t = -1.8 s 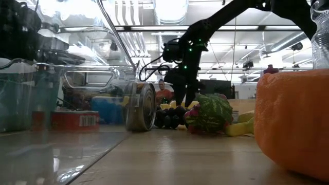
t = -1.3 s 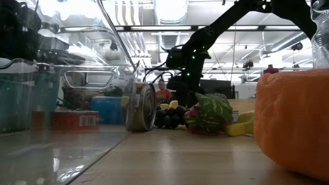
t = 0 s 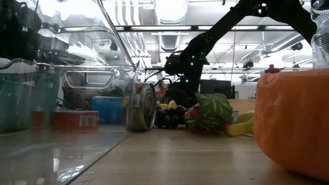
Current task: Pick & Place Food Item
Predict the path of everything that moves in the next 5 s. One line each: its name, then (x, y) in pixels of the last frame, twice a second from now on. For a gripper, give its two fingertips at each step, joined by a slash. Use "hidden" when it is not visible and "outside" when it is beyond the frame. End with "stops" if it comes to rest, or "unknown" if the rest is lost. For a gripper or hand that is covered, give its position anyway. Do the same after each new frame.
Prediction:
robot's right gripper: (181, 120)/(187, 120) (184, 121)/(185, 121) (184, 121)/(184, 121) (182, 112)/(182, 112) (181, 98)/(181, 98) (178, 87)/(179, 87) (175, 95)/(176, 95) (170, 102)/(178, 104) (174, 109)/(182, 110) (173, 109)/(180, 110) (171, 106)/(178, 109)

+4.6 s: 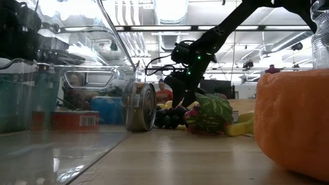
robot's right gripper: (173, 108)/(180, 110) (171, 104)/(178, 106) (170, 99)/(177, 102) (167, 101)/(174, 103) (170, 101)/(178, 104) (168, 112)/(175, 113) (167, 109)/(174, 111) (166, 111)/(174, 114) (169, 114)/(176, 117) (167, 113)/(174, 116) (171, 116)/(178, 119)

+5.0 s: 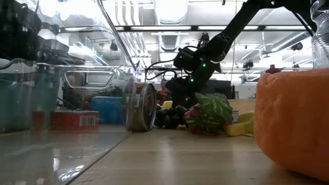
yellow water bottle: (177, 108) (180, 108) (182, 108) (184, 108) (184, 107) (184, 107) (184, 107) (183, 107) (181, 104) (182, 97) (184, 89)
robot's right gripper: (171, 116)/(178, 119) (173, 118)/(180, 121) (185, 121)/(192, 124) (186, 124)/(193, 128) (187, 125)/(190, 126) (187, 125)/(188, 125) (183, 112)/(183, 112) (180, 98)/(181, 98) (181, 73)/(181, 73) (182, 63)/(182, 63) (186, 50)/(186, 50)

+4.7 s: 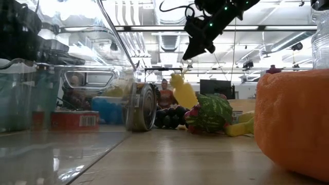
yellow water bottle: (185, 95) (183, 85) (197, 71) (212, 71) (226, 74) (238, 81) (242, 86) (246, 91) (250, 95) (253, 95) (253, 94)
robot's right gripper: (184, 59)/(184, 59) (187, 45)/(187, 45) (196, 30)/(196, 30) (208, 28)/(208, 28) (223, 34)/(223, 34) (230, 51)/(230, 51) (235, 60)/(236, 60) (241, 61)/(241, 61) (247, 64)/(247, 64) (250, 63)/(250, 63) (250, 62)/(250, 62)

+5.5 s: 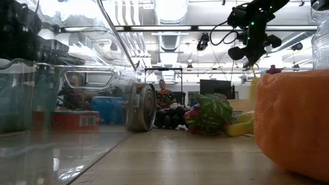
yellow water bottle: (256, 96) (253, 96) (249, 97) (245, 97) (246, 92) (250, 87) (251, 87) (248, 90) (247, 89) (247, 89) (250, 93)
robot's right gripper: (251, 65)/(251, 65) (245, 65)/(245, 65) (241, 67)/(242, 67) (241, 69)/(241, 69) (240, 63)/(240, 63) (250, 54)/(250, 54) (243, 51)/(243, 51) (241, 58)/(241, 58) (240, 59)/(240, 59) (243, 56)/(243, 56) (251, 63)/(251, 62)

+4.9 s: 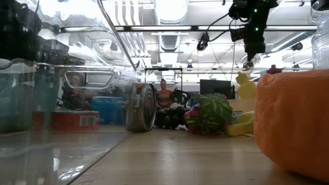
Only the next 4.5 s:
yellow water bottle: (248, 93) (257, 95) (255, 94) (250, 93) stops
robot's right gripper: (249, 61)/(249, 61) (256, 64)/(256, 63) (253, 63)/(253, 63) (247, 61)/(247, 61) (247, 60)/(247, 60) stops

